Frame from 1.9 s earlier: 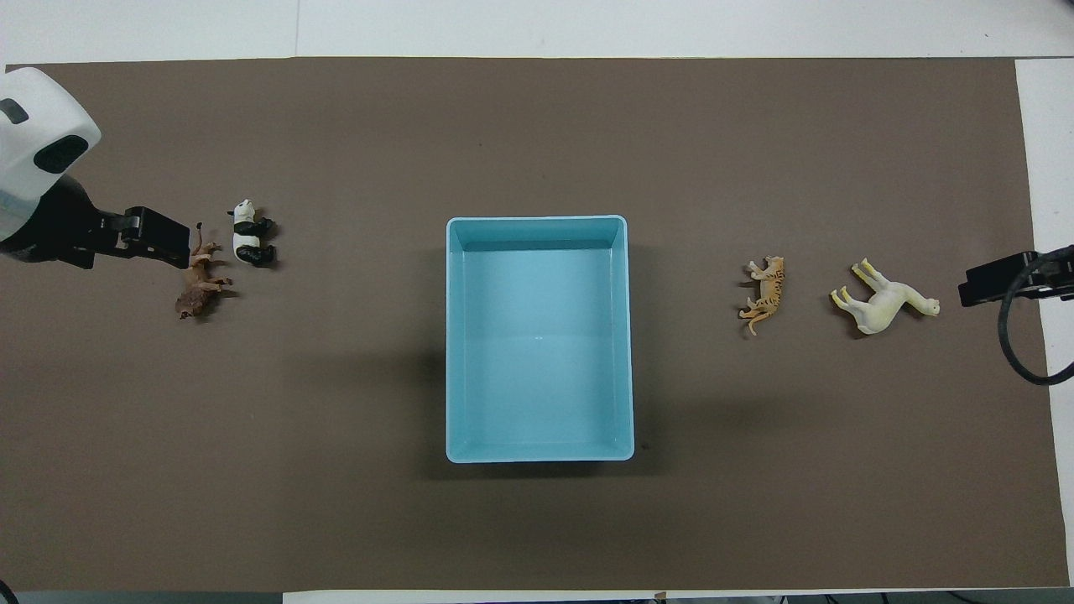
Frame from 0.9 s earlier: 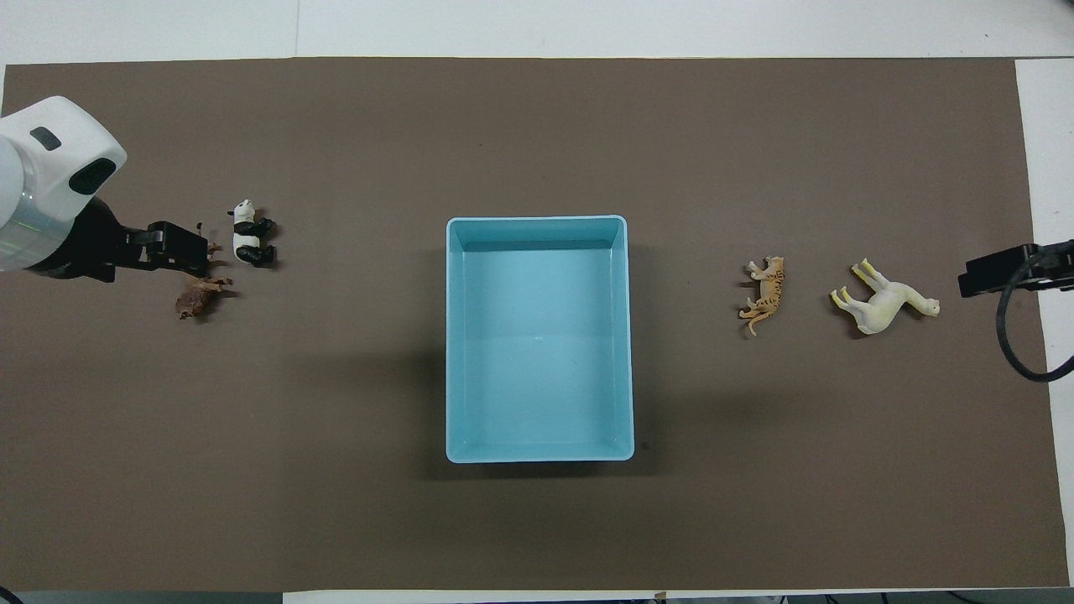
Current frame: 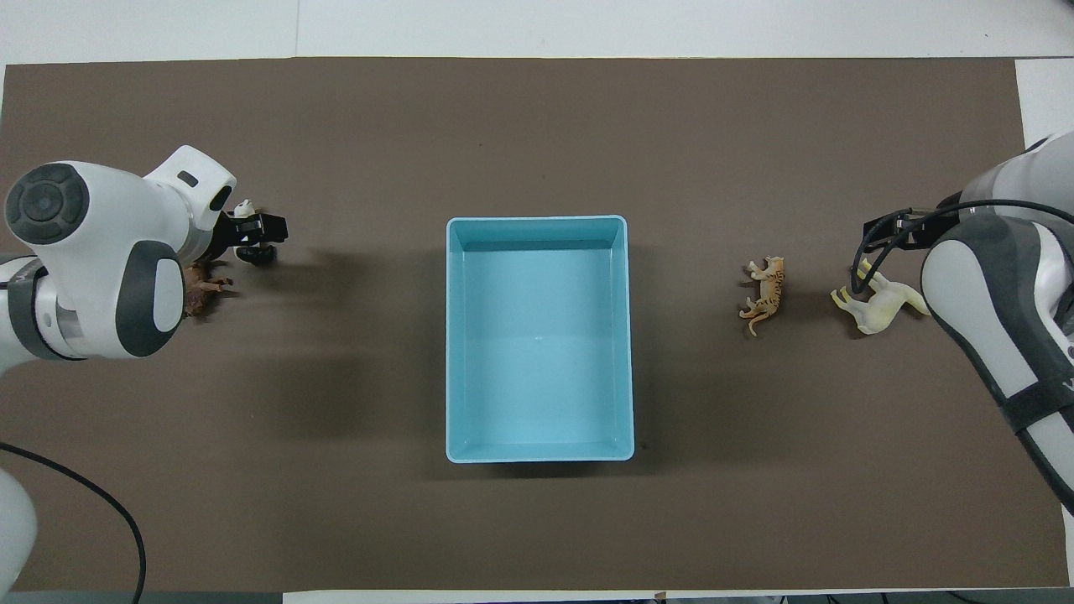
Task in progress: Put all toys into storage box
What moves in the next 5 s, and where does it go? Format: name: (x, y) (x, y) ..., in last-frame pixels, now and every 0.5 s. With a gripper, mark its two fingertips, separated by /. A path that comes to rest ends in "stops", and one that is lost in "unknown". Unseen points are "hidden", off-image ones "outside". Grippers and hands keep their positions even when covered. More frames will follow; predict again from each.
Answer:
black and white toy panda: (250, 235) (250, 235) (250, 234) (248, 232) hidden hidden (513, 370) (508, 403) stops
cream toy horse: (881, 300) (881, 300) (881, 300) (880, 298) (873, 272) (863, 249) (824, 253) (646, 285) (557, 304) stops
robot's left gripper: (274, 232)/(214, 242) (284, 234)/(227, 244) (281, 239)/(239, 247) (267, 240)/(232, 248) (403, 255)/(367, 275) (537, 330)/(500, 349) (510, 341)/(447, 371) (259, 282)/(186, 292) (210, 252)/(144, 253) (222, 247)/(162, 247) (227, 263)/(173, 264)
robot's right gripper: (937, 251)/(869, 245) (930, 282)/(870, 258) (923, 310)/(866, 284) (904, 311)/(870, 295) (907, 282)/(879, 272) (877, 249)/(846, 239) (843, 253)/(813, 241) (655, 289)/(627, 273) (577, 305)/(551, 290) (575, 295)/(547, 278) (626, 279)/(571, 243)

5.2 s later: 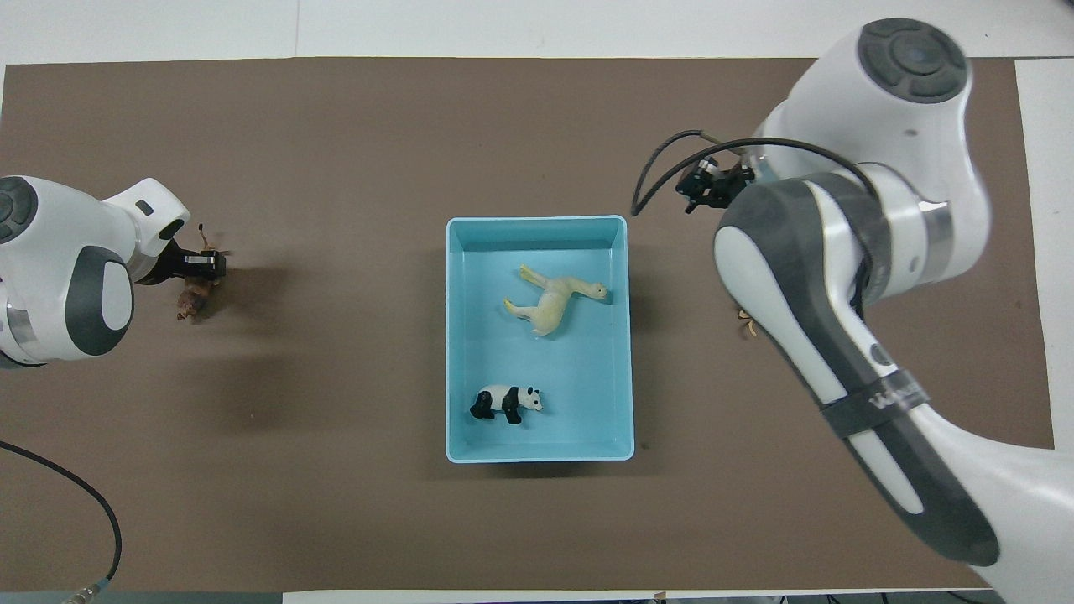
brown toy lion: (198, 282) (250, 274) (484, 329) (515, 348) stops
orange toy tiger: (765, 294) (765, 294) (765, 294) (765, 294) (765, 294) (765, 294) (765, 294) (774, 284) (668, 295) (549, 312) hidden
robot's left gripper: (214, 268)/(185, 269) (261, 254)/(237, 260) (479, 301)/(456, 315) (520, 315)/(478, 342) (385, 281)/(314, 321) (198, 307)/(110, 322) (162, 305)/(75, 312) (173, 285)/(88, 290) (184, 279)/(99, 282) (190, 263)/(105, 266) (192, 265)/(105, 260)
robot's right gripper: (740, 242)/(681, 209) (838, 249)/(776, 232) (830, 261)/(772, 252) (822, 282)/(766, 276) (817, 290)/(761, 285) (802, 294)/(751, 289) (792, 294)/(751, 290) (784, 289)/(764, 286) (694, 268)/(670, 261) (584, 300)/(552, 291) (665, 261)/(598, 242)

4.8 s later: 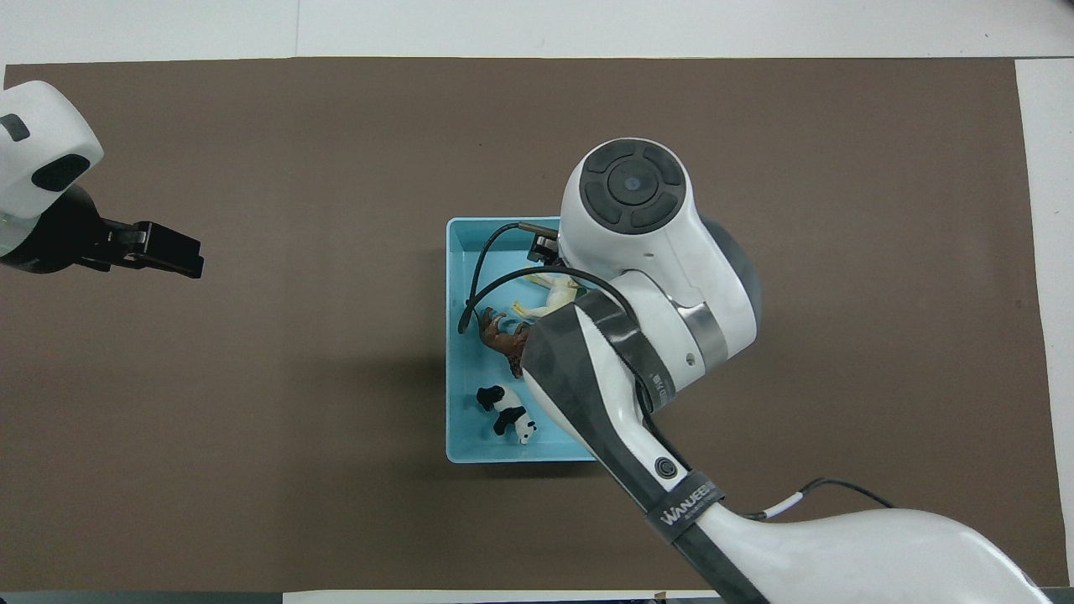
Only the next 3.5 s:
robot's right gripper: (623, 285)/(559, 265) (807, 215)/(730, 205) (968, 228)/(885, 221) (1019, 231)/(926, 224) (1002, 260)/(913, 254) (1002, 264)/(914, 257) stops

